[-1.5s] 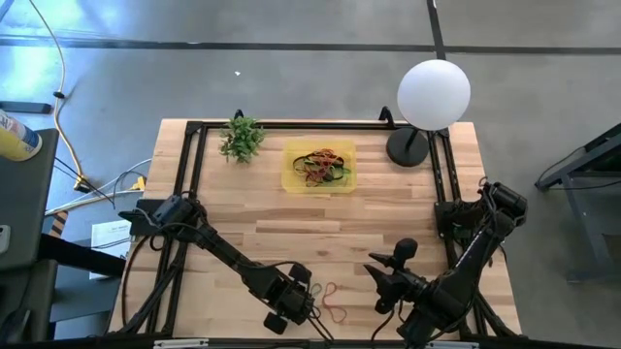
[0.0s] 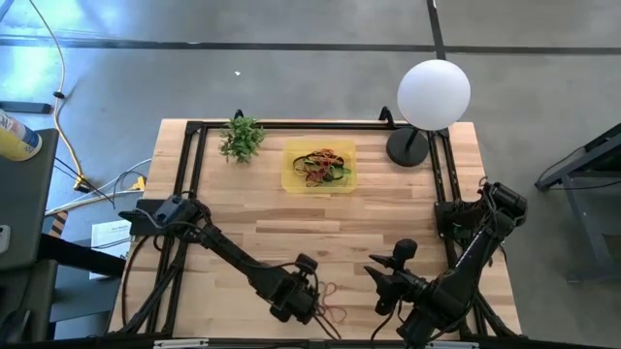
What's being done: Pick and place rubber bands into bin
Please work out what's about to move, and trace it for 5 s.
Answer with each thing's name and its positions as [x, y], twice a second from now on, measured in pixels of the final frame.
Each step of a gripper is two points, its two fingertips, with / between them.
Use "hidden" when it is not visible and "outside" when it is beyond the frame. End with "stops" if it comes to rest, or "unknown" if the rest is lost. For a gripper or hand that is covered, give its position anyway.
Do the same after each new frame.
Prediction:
robot's left gripper: [305, 284]/[305, 284] [311, 265]/[311, 265] [316, 240]/[316, 240] [317, 205]/[317, 205] [324, 171]/[324, 171] [333, 155]/[333, 155] [326, 151]/[326, 151] [324, 155]/[321, 163] [321, 213]/[314, 220] [306, 257]/[298, 263] [277, 262]/[274, 271]
robot's right gripper: [366, 265]/[369, 255] [367, 265]/[370, 255] [367, 266]/[370, 256] [369, 268]/[371, 258] [374, 279]/[377, 269] [374, 281]/[376, 271] [374, 282]/[376, 271] [374, 282]/[376, 271] [370, 281]/[372, 271] [365, 278]/[367, 269] [349, 287]/[349, 278]

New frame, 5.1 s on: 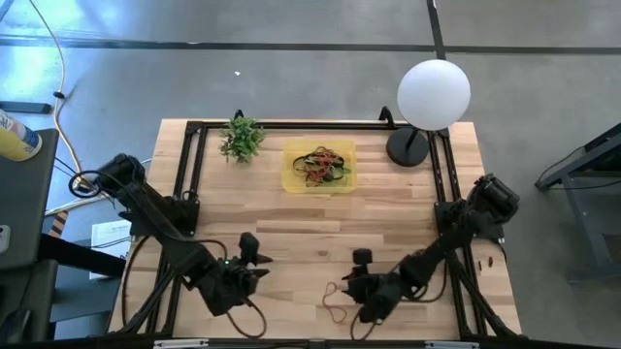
red rubber band: [334, 302] [334, 302] [334, 302] [334, 302] [334, 302] [334, 302] [334, 302] [337, 292] [340, 283] hidden hidden
robot's left gripper: [273, 261]/[270, 271] [263, 259]/[261, 269] [263, 257]/[262, 267] stops
robot's right gripper: [344, 291]/[343, 281] [336, 283]/[335, 273] [329, 291]/[326, 282] [332, 285]/[330, 276] [332, 289]/[329, 280] [335, 285]/[334, 281] [334, 279]/[334, 279] [333, 266]/[333, 266] [331, 255]/[331, 255] [329, 242]/[329, 242] [327, 227]/[327, 227]

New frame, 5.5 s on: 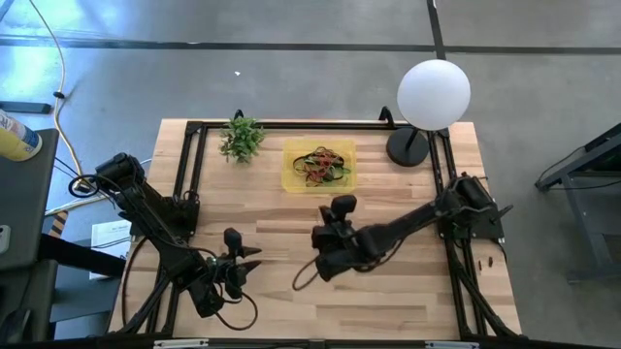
robot's left gripper: [262, 251]/[261, 261] [261, 249]/[261, 258] [261, 247]/[261, 257] [260, 246]/[260, 255] [258, 243]/[258, 252] [258, 243]/[258, 252] [258, 243]/[258, 252] [258, 237]/[260, 246] [257, 215]/[262, 223] [268, 192]/[275, 200] [328, 214]/[326, 223]
robot's right gripper: [322, 206]/[322, 206] [323, 174]/[323, 174] [313, 158]/[313, 158] [315, 143]/[315, 143] [313, 146]/[313, 146] [315, 151]/[315, 151] [318, 155]/[319, 154] [310, 175]/[312, 164] [328, 178]/[330, 167] [355, 186]/[356, 174] [357, 195]/[356, 184]

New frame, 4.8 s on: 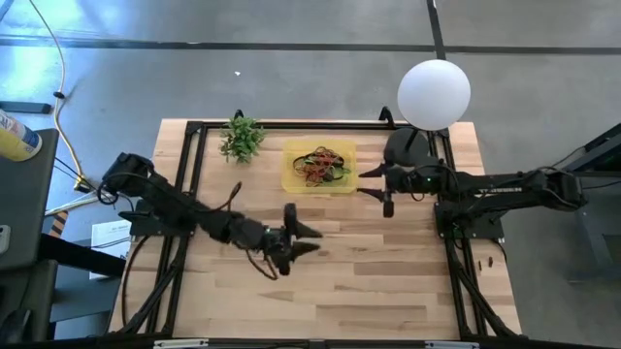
robot's left gripper: [322, 233]/[321, 242] [314, 189]/[311, 199] [254, 176]/[256, 186] [250, 184]/[252, 195] [252, 191]/[253, 201] [244, 192]/[245, 202] [247, 195]/[247, 205] stops
robot's right gripper: [356, 188]/[356, 176] [370, 190]/[371, 180] [388, 189]/[388, 180] [386, 192]/[386, 183] stops

